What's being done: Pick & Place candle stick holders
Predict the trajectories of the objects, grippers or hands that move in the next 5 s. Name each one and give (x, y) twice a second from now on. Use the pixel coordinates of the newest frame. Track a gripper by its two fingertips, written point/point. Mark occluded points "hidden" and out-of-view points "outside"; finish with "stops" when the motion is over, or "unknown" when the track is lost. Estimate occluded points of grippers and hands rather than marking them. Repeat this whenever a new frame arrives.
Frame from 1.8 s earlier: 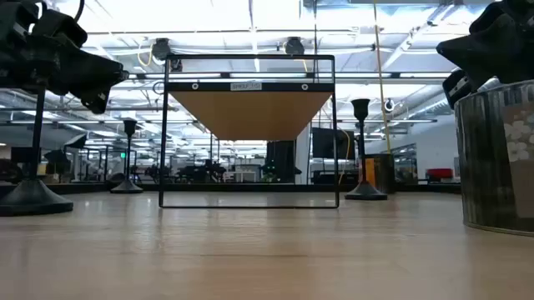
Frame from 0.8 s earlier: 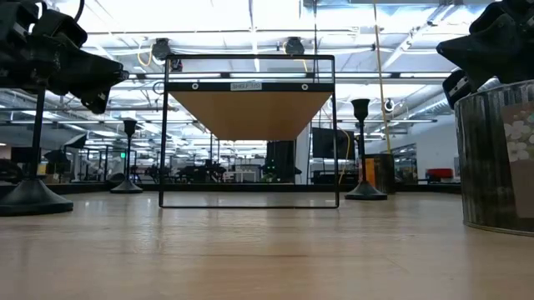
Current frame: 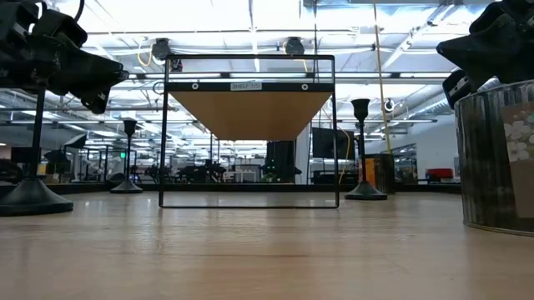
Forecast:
robot's left gripper: (127, 74)/(121, 68) (127, 74)/(121, 68) (127, 74)/(121, 68) (133, 42)/(128, 34) (137, 40)/(137, 33) outside (160, 45)/(165, 43) (137, 93)/(143, 92) (145, 95)/(150, 93) (145, 94)/(151, 93) (139, 96)/(145, 94)
robot's right gripper: (438, 55)/(438, 55) (433, 57)/(433, 57) (433, 57)/(433, 57) (433, 57)/(433, 57) (432, 57)/(432, 57) (424, 65)/(424, 65) stops

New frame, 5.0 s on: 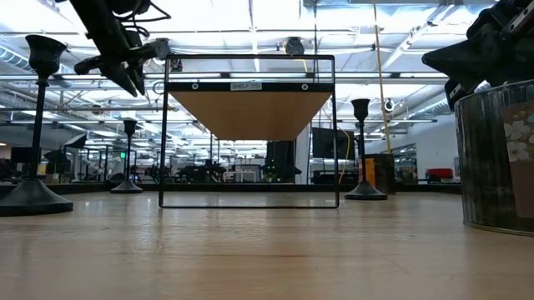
robot's left gripper: (139, 96)/(145, 94) (130, 97)/(147, 95) (129, 97)/(145, 95) (118, 101)/(134, 99) (119, 114)/(135, 112) (115, 115)/(132, 113) (114, 126)/(131, 126) (115, 115)/(132, 113) (116, 119)/(133, 117) (118, 122)/(135, 119) (108, 124)/(125, 122)

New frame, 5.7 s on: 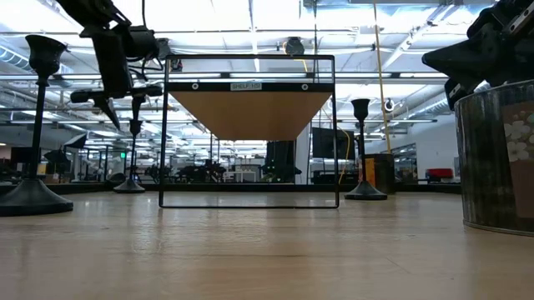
black candlestick holder: (132, 157) (131, 156) (139, 138) (165, 98) (201, 66) (215, 54) (215, 50) (215, 45) (215, 42) stops
robot's left gripper: (119, 133)/(134, 131) (126, 132)/(128, 132) (132, 111)/(132, 111) (152, 59)/(153, 59) (179, 30)/(179, 30) (199, 23)/(199, 23) (216, 30)/(216, 30) (212, 20)/(212, 20) outside outside outside

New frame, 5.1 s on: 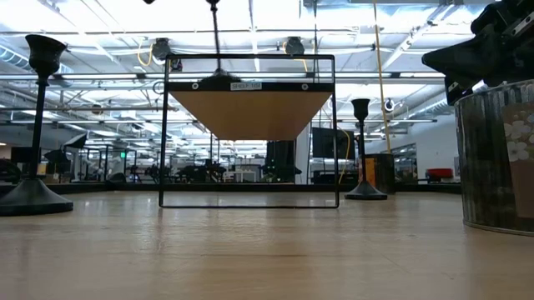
black candlestick holder: (218, 40) (222, 42) (225, 47) stops
robot's left gripper: outside outside outside outside outside outside outside outside (38, 17)/(37, 8) (45, 18)/(42, 9) (41, 25)/(36, 16)

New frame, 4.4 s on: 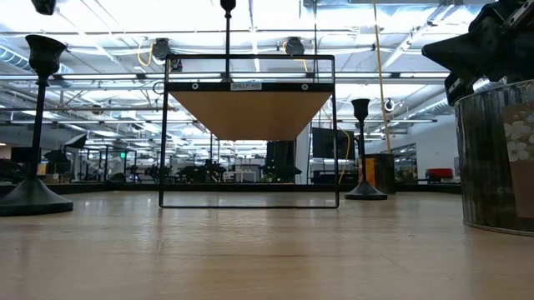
black candlestick holder: (38, 126) (38, 126) (38, 126) (38, 126) (38, 126) (38, 126) (38, 126) (38, 126) (34, 125) (49, 93) (157, 21)
robot's left gripper: (43, 18)/(40, 8) (46, 17)/(42, 7) (45, 24)/(43, 16) (41, 24)/(42, 17) (44, 33)/(47, 28) (51, 30)/(54, 24) (49, 36)/(52, 30) (39, 61)/(42, 58) (42, 74)/(43, 73) (51, 41)/(51, 39) outside
robot's right gripper: (423, 57)/(423, 57) (423, 57)/(423, 57) (423, 57)/(423, 57) (423, 57)/(423, 57) (423, 57)/(423, 57) (423, 57)/(423, 57) (423, 57)/(423, 57) (423, 57)/(423, 57) (423, 57)/(423, 57) (423, 43)/(423, 43) (429, 13)/(429, 13)

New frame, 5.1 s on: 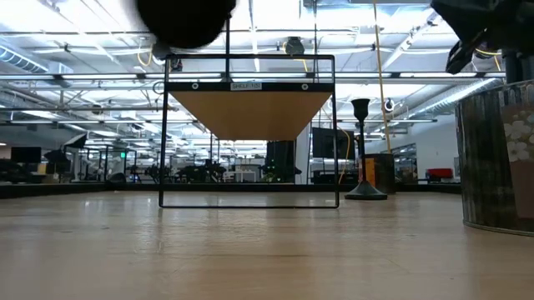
robot's right gripper: (430, 8)/(430, 8) outside outside outside outside outside outside outside outside stops

